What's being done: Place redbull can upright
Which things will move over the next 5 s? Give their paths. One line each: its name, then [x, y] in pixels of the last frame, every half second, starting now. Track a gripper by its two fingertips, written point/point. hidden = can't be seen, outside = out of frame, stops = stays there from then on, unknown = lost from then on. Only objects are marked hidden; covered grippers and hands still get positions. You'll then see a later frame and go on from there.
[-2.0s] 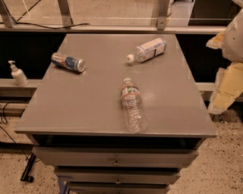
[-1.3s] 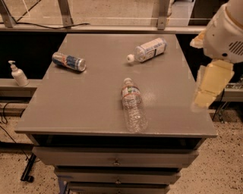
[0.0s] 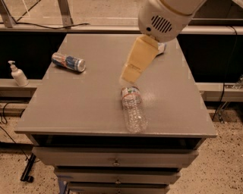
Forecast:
robot gripper with yellow fingers: [125, 83]/[143, 33] [109, 65]/[133, 28] [88, 56]/[113, 27] [68, 55]/[92, 33] [58, 55]/[85, 35] [53, 57]/[85, 35] [48, 61]/[82, 38] [43, 64]/[77, 39] [44, 67]/[75, 40] [50, 70]/[77, 46] [58, 68]/[73, 54]

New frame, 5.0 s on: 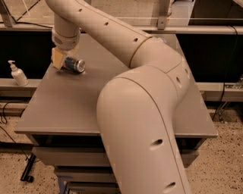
blue and silver Red Bull can: [68, 63] [69, 61] [69, 56] [74, 48] [71, 51] [71, 50] [75, 52] [81, 45] [85, 40] [89, 42] [99, 48]
robot gripper with yellow fingers: [58, 68]/[73, 54] [61, 64]/[72, 54] [62, 59]/[73, 50] [65, 52]/[74, 42] [62, 56]/[71, 44] [63, 55]/[71, 43] [66, 53]/[75, 42] [72, 45]/[81, 34] [79, 42]/[88, 30] [82, 44]/[91, 32] [93, 50]/[104, 38]

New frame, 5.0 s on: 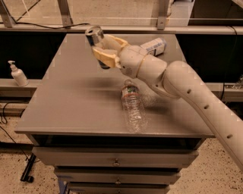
blue and silver Red Bull can: [99, 48] [117, 47] [130, 49] [144, 56] [158, 66] [165, 78] [171, 87] [174, 89] stops
robot gripper with yellow fingers: [93, 50]/[104, 38] [111, 49]/[123, 37] [123, 51]/[136, 39] [137, 59]/[150, 46] [151, 69]/[166, 56] [159, 81]/[173, 69] [164, 89]/[180, 79] [167, 92]/[183, 83] [168, 91]/[183, 83] [163, 101]/[189, 80] [157, 111]/[195, 78]

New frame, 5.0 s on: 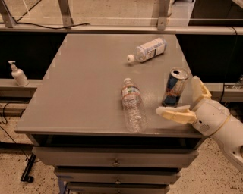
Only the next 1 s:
robot gripper with yellow fingers: [157, 111]/[195, 78] [167, 108]/[210, 66] [179, 99]/[233, 43]

